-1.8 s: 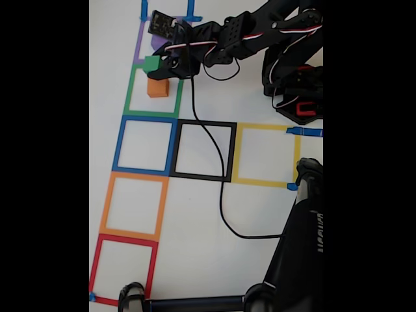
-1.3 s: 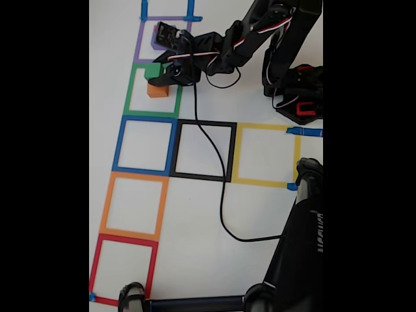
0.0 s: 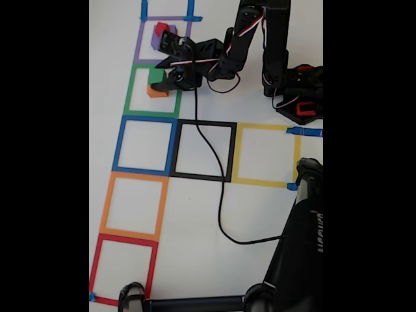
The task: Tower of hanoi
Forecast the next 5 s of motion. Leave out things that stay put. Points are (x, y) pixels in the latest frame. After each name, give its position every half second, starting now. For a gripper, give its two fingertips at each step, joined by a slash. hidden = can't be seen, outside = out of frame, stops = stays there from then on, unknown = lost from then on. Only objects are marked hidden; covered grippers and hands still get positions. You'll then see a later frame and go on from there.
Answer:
black robot gripper: (155, 67)/(151, 86) (159, 50)/(156, 68) (163, 34)/(161, 50) outside outside (175, 2)/(166, 23) (165, 7)/(151, 33) (164, 10)/(149, 35) (166, 14)/(151, 39) (165, 19)/(151, 42) (164, 21)/(154, 37)

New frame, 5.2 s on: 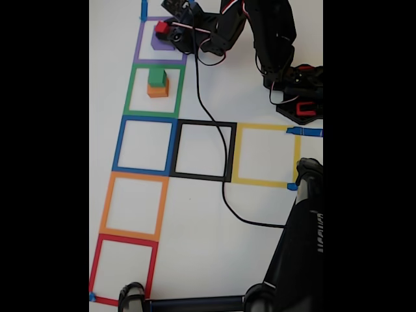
small red cube: (162, 28) (153, 25) (164, 12) (161, 24) (153, 49) (148, 66) (152, 67) (155, 69) stops
black robot gripper: (164, 21)/(156, 35) (156, 18)/(148, 33) (164, 5)/(162, 21) (161, 15)/(159, 35) (154, 41)/(150, 59) (148, 58)/(144, 75) (152, 59)/(148, 75) (154, 61)/(150, 77) (152, 62)/(148, 85) (149, 36)/(145, 52) outside

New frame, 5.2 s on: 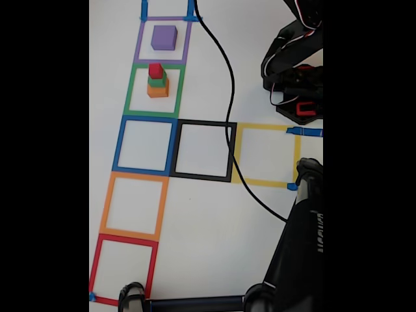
large purple cube: (164, 38) (164, 38) (164, 38) (164, 38) (164, 38) (164, 38) (164, 38) (164, 38) (163, 38) (160, 36) (155, 32)
black robot gripper: outside outside (168, 6)/(155, 31) (167, 3)/(149, 36) (168, 6)/(148, 42) (170, 12)/(151, 48) (172, 18)/(154, 54) (173, 22)/(155, 56) (173, 25)/(157, 57) (170, 24)/(155, 53) (165, 19)/(151, 47)

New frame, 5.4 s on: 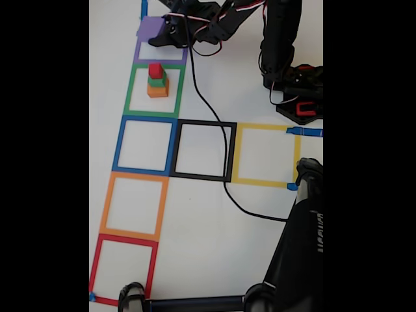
large purple cube: (151, 29) (132, 6) (143, 15) (141, 64) (135, 106) (140, 120) (145, 134) (146, 140) stops
black robot gripper: (161, 16)/(148, 42) (142, 0)/(133, 17) (155, 0)/(149, 26) (147, 42)/(148, 80) (137, 87)/(143, 120) (142, 102)/(148, 133) (147, 117)/(153, 146) (147, 123)/(153, 151) (146, 125)/(153, 154) (145, 125)/(152, 154) (138, 123)/(147, 154)

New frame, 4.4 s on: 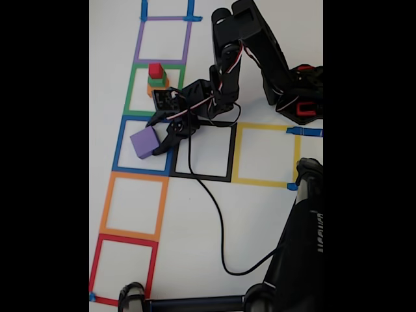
black robot gripper: (146, 125)/(153, 154) (140, 123)/(148, 154) (135, 107)/(139, 123) (166, 50)/(167, 59) (189, 3)/(183, 14) (168, 18)/(160, 47) (158, 32)/(148, 62) (157, 45)/(149, 74) (158, 52)/(151, 81) (159, 59)/(154, 88) (158, 61)/(153, 86)

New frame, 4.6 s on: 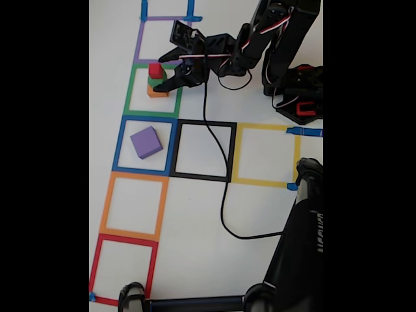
small red cube: (155, 71) (155, 70) (155, 70) (158, 64) (162, 55) (166, 45) (173, 49) (155, 92) (146, 121) (144, 131) (142, 135)
black robot gripper: (159, 60)/(154, 90) (157, 61)/(152, 85) (155, 62)/(150, 79) (156, 56)/(153, 73) (160, 46)/(158, 66) (164, 36)/(163, 59) (169, 41)/(171, 65) (150, 83)/(154, 104) (141, 114)/(144, 132) (139, 123)/(141, 140) (138, 127)/(140, 144)

